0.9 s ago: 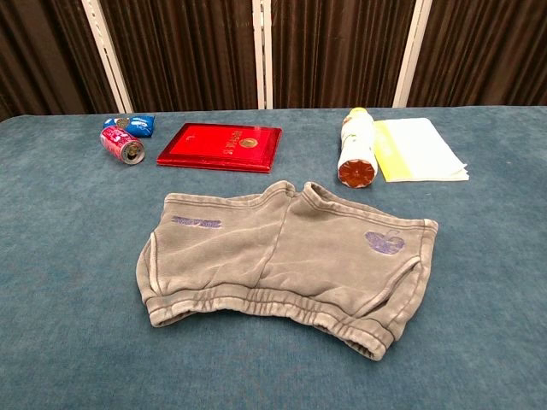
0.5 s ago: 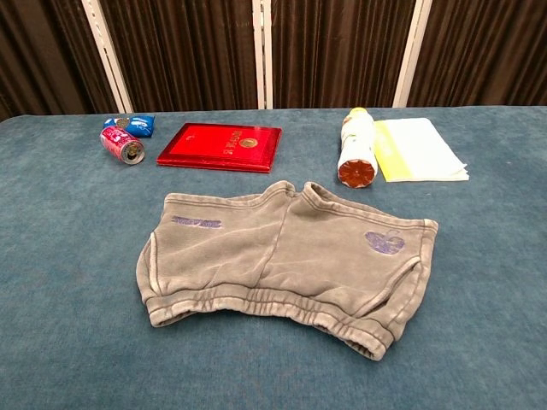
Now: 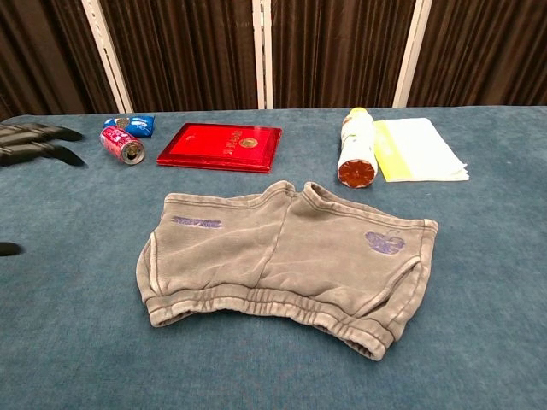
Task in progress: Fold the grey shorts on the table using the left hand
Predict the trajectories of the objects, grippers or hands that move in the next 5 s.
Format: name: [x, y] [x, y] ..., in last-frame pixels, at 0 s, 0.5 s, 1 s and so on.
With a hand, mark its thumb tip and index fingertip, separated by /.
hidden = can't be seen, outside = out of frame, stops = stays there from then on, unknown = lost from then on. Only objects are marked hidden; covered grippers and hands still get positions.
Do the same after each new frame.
grey shorts: [291, 261] [291, 261] [291, 261] [292, 259] [255, 261] [167, 263] [136, 263] [160, 264] [173, 268] stops
left robot hand: [21, 249]/[84, 164] [98, 276]/[146, 227] [138, 289]/[180, 254] [148, 274]/[174, 257] [105, 260]/[132, 247] [21, 250]/[41, 239] [16, 231]/[48, 224] [101, 246]/[134, 240] [165, 277]/[204, 278] [182, 300]/[224, 305] [188, 284]/[285, 262]

